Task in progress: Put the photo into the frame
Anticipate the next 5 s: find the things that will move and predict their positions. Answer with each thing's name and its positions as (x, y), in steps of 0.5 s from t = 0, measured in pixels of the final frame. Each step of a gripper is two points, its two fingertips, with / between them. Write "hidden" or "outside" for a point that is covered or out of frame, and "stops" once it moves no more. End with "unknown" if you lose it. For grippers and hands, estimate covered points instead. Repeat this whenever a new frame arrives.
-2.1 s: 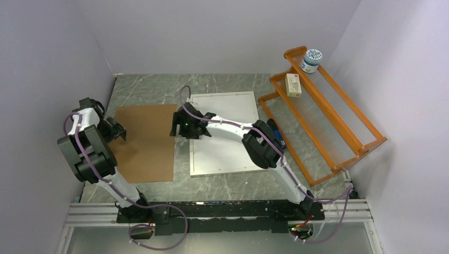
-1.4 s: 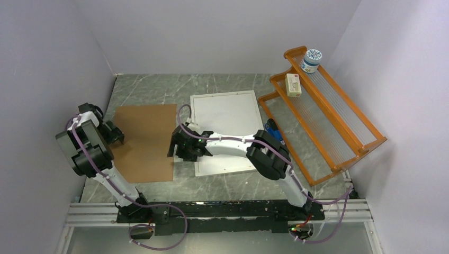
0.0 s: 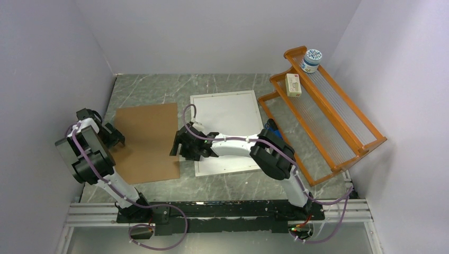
brown backing board: (146, 143) (148, 142) (151, 141) (152, 140) (152, 140) (152, 139) (153, 136) (154, 133) (153, 129) (161, 126) (171, 125)
robot's left gripper: (110, 158)/(124, 145) (119, 158)/(132, 144) (112, 161)/(125, 145) (119, 164)/(129, 149) (117, 159)/(128, 146) (120, 150)/(127, 141) (121, 146)/(127, 139) (121, 147)/(126, 139) (121, 147)/(127, 139) (138, 145)/(143, 136) (143, 151)/(149, 141)
robot's right gripper: (172, 154)/(187, 157) (175, 154)/(190, 158) (176, 153)/(190, 157) (176, 153)/(190, 157) (175, 152)/(189, 156) (175, 153)/(188, 156) (177, 152)/(187, 155) (178, 145)/(187, 148) (177, 140)/(186, 143) (192, 119)/(200, 123) (205, 125)/(217, 129)

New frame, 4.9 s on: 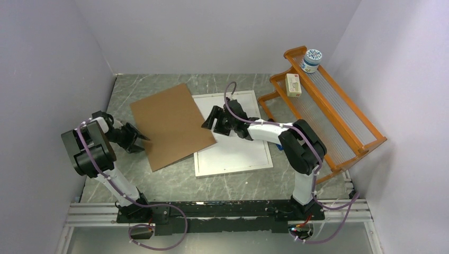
brown backing board: (171, 125) (171, 125) (169, 126) (167, 124) (165, 122) (167, 119) (181, 99) (191, 85) stops
robot's left gripper: (144, 149)/(149, 140) (141, 154)/(148, 143) (142, 154)/(148, 144) (142, 153)/(148, 144) (142, 153)/(147, 144) (125, 140)/(135, 128) (126, 124)/(137, 112) (144, 104)/(149, 96) (150, 101)/(155, 93) (155, 95)/(157, 88) (157, 91)/(157, 89)
robot's right gripper: (203, 126)/(214, 130) (201, 121)/(213, 124) (195, 127)/(204, 129) (194, 123)/(198, 125) (190, 125)/(191, 125) (191, 121)/(191, 121) (206, 112)/(206, 112) (226, 106)/(226, 106) (227, 111)/(227, 111) stops

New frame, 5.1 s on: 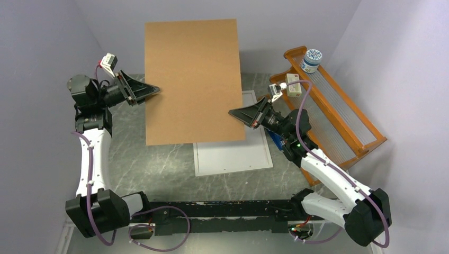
brown backing board: (194, 83) (194, 81) (198, 83) (208, 91) (230, 114) (231, 118) (231, 120) (228, 121) (227, 122) (230, 125) (230, 126)
robot's left gripper: (159, 91)/(159, 88) (162, 88)/(162, 88) (164, 90)/(164, 90) (165, 96)/(166, 90) (164, 121)/(172, 111) (183, 131)/(190, 124) (187, 136)/(192, 132) (187, 142)/(192, 137) (190, 140)/(194, 137) stops
robot's right gripper: (229, 111)/(229, 111) (233, 108)/(233, 109) (230, 91)/(229, 92) (234, 93)/(234, 93) (250, 110)/(250, 110) (248, 113)/(248, 113) (247, 109)/(247, 109) (244, 110)/(244, 111) (245, 112)/(245, 112) (247, 116)/(247, 116) (247, 116)/(247, 116)

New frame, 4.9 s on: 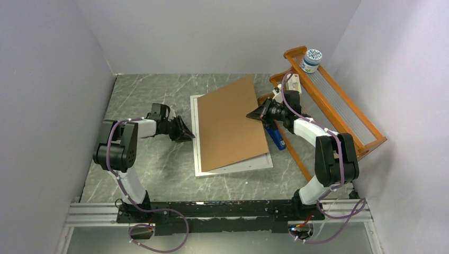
brown backing board: (230, 126) (226, 126) (220, 126) (218, 131) stops
white picture frame: (228, 133) (226, 133) (220, 133) stops
robot's left gripper: (191, 139)/(194, 137) (190, 139)/(194, 136) (185, 139)/(189, 136) (182, 139)/(187, 136) stops
robot's right gripper: (247, 116)/(247, 116) (244, 118)/(244, 118) (236, 118)/(238, 119) (232, 130)/(239, 133) (232, 130)/(244, 134) (235, 129)/(250, 133) (238, 131)/(250, 134) (242, 130)/(250, 131) (241, 129)/(249, 130) (240, 128)/(254, 128) (242, 131)/(257, 133)

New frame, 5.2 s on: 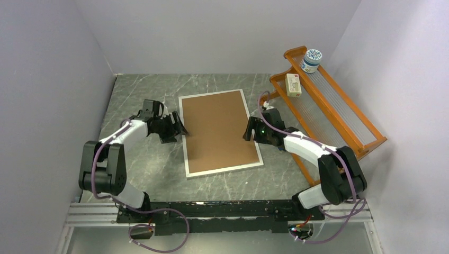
brown backing board: (220, 132) (218, 132) (216, 133) (215, 134) (213, 134) (212, 133) (210, 132) stops
white picture frame: (218, 132) (217, 133) (216, 133) (214, 134) (213, 135) (212, 134) (210, 133) stops
robot's left gripper: (177, 140)/(188, 134) (175, 153)/(187, 146) (171, 160)/(183, 153) (172, 165)/(183, 158) stops
robot's right gripper: (244, 137)/(258, 139) (244, 147)/(259, 151) (244, 155)/(257, 160) (247, 159)/(255, 162) (243, 163)/(249, 165) (245, 163)/(247, 163) (245, 160)/(247, 160) (242, 156)/(246, 156) (246, 153)/(260, 154) (235, 155)/(241, 155) (234, 154)/(240, 154)

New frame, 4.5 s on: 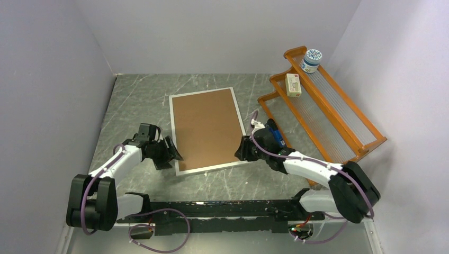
brown backing board: (208, 130) (208, 130) (208, 130) (203, 129) (199, 128) (197, 127) (196, 126) (195, 125) stops
white picture frame: (208, 131) (208, 131) (208, 131) (203, 130) (199, 129) (197, 128) (196, 127) stops
robot's left gripper: (172, 166)/(182, 159) (172, 166)/(183, 159) (172, 166)/(183, 159) (172, 163)/(182, 156) (181, 157)/(190, 153) (196, 163)/(204, 164) (200, 163)/(210, 163) (199, 163)/(210, 156) (199, 164)/(207, 155) (201, 159)/(207, 151) (196, 158)/(198, 149)
robot's right gripper: (235, 154)/(242, 153) (233, 155)/(239, 154) (241, 153)/(250, 154) (238, 153)/(244, 155) (229, 156)/(233, 157) (225, 156)/(228, 158) (224, 153)/(227, 156) (224, 151)/(227, 154) (223, 152)/(226, 155) stops

